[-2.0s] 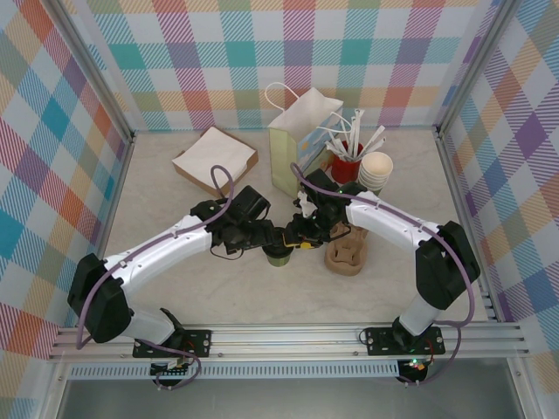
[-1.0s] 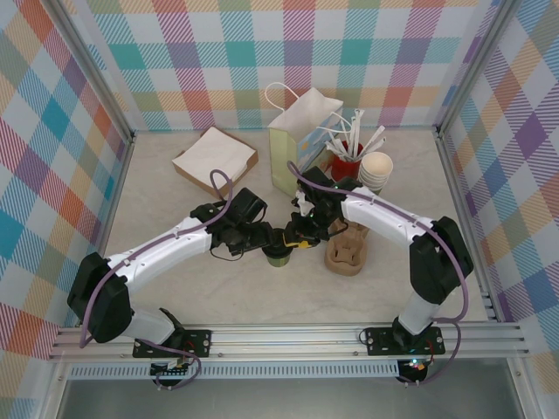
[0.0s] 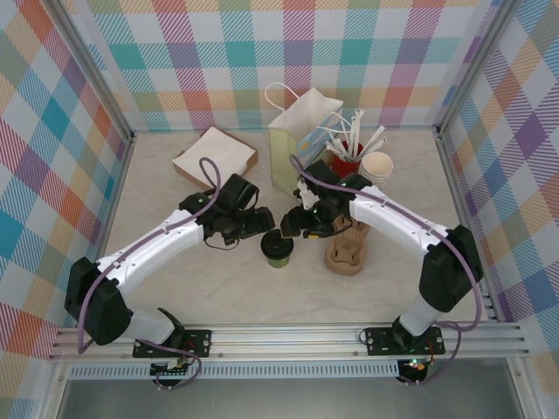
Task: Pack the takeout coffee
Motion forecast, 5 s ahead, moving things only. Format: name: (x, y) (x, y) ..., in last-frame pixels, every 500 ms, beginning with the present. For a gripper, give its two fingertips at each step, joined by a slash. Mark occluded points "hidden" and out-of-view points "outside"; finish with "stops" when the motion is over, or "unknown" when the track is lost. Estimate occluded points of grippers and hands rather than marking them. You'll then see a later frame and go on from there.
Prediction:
green coffee cup with black lid: (279, 249) (279, 249) (279, 249) (279, 249) (279, 249) (280, 248) (318, 228) (372, 203) (388, 202) (401, 202) (398, 204)
robot's left gripper: (242, 234)/(267, 225) (207, 229)/(236, 216) (197, 234)/(227, 220) (197, 234)/(227, 221) (197, 235)/(227, 221) (196, 237)/(227, 224) (196, 239)/(226, 225) (196, 240)/(226, 227) stops
robot's right gripper: (285, 236)/(303, 236) (272, 243)/(302, 235) (265, 249)/(293, 235) (263, 252)/(291, 236) (264, 256)/(291, 240) (268, 257)/(291, 244) (289, 240)/(315, 229) (371, 200)/(401, 203) (393, 199)/(420, 207) (389, 197)/(413, 206) (386, 199)/(411, 208)

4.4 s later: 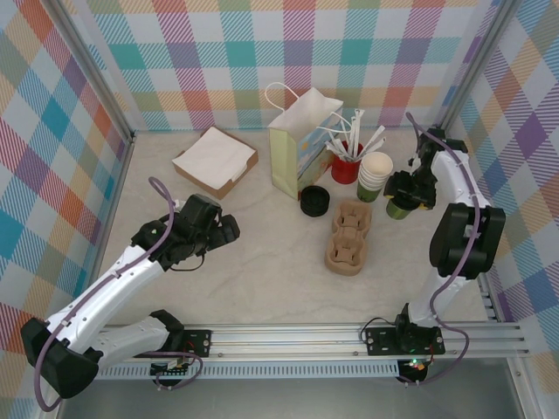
paper bag with white handles: (302, 145) (302, 145) (302, 145) (302, 145) (302, 145) (302, 145) (302, 145) (302, 145) (302, 145) (294, 140) (281, 131)
robot's left gripper: (199, 240)/(230, 228) (199, 240)/(230, 228) (198, 240)/(230, 228) (198, 240)/(230, 228) (201, 239)/(232, 226) (210, 237)/(239, 224) (233, 176)/(264, 167) (248, 127)/(275, 121) (262, 124)/(280, 122) (265, 122)/(269, 122) (260, 120)/(260, 120)
robot's right gripper: (390, 197)/(415, 205) (387, 199)/(411, 208) (383, 200)/(412, 210) (386, 193)/(416, 204) (383, 189)/(411, 202) (371, 211)/(394, 227) (371, 210)/(393, 226) (370, 210)/(392, 226) (368, 214)/(389, 230) stops

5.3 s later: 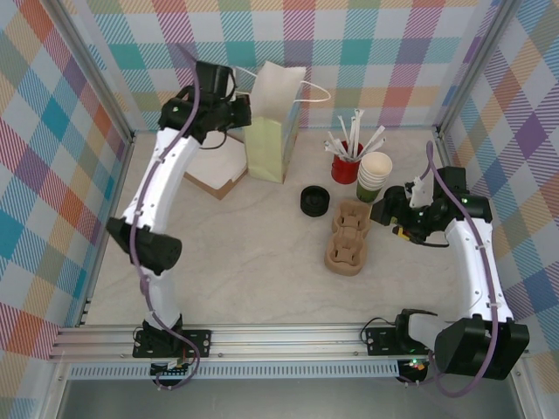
paper bag with white handles: (273, 122) (257, 163) (247, 195) (251, 205) stops
robot's left gripper: (245, 112)/(245, 112) (214, 160)/(214, 160) (223, 200)/(223, 200) (229, 209)/(229, 209) (212, 216)/(227, 206) (173, 218)/(194, 205) stops
robot's right gripper: (371, 217)/(393, 230) (368, 218)/(391, 226) (371, 218)/(396, 224) (369, 216)/(395, 221) (355, 222)/(378, 212) (347, 243)/(360, 223) (348, 243)/(357, 226) (349, 241)/(354, 229) stops

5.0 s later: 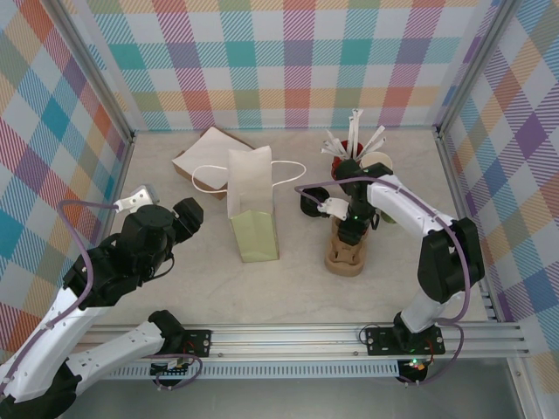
paper bag with white handles: (252, 204) (252, 204) (252, 204) (252, 204) (252, 204) (252, 204) (259, 204) (274, 208) (280, 213) (280, 216) (283, 221)
brown pulp cup carrier: (348, 237) (349, 235) (351, 234) (357, 227) (357, 223) (347, 209) (318, 186) (295, 182) (286, 186) (288, 192) (289, 190)
robot's left gripper: (172, 217)/(195, 204) (171, 217)/(195, 204) (176, 217)/(200, 204) (181, 200)/(210, 187) (208, 181)/(235, 176) (219, 184)/(232, 183) (237, 183)/(237, 183) (257, 185)/(257, 185) (265, 189)/(265, 189) (261, 195)/(261, 195) (260, 201)/(260, 201)
robot's right gripper: (348, 241)/(353, 230) (346, 242)/(351, 231) (348, 236)/(353, 226) (362, 229)/(367, 218) (363, 227)/(369, 217) (347, 215)/(353, 204) (318, 191)/(322, 182) (298, 187)/(301, 180) (287, 190)/(290, 185) (290, 194)/(294, 189) (290, 193)/(296, 189)

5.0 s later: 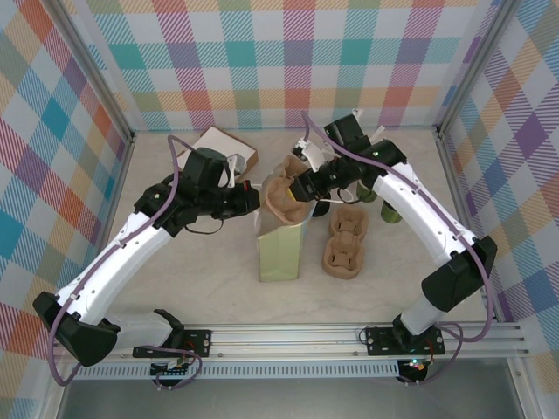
brown pulp cup carrier: (289, 190) (289, 192) (289, 192) (289, 191) (290, 195) (291, 202) (292, 209) (290, 215) (293, 223) stops
robot's right gripper: (290, 193)/(296, 189) (290, 194)/(296, 190) (290, 193)/(295, 189) (290, 192)/(295, 189) (291, 190)/(297, 186) (292, 195)/(298, 190) (295, 210)/(300, 203) (289, 217)/(292, 209) (293, 224)/(296, 215) (290, 228)/(294, 220) (292, 231)/(296, 223)

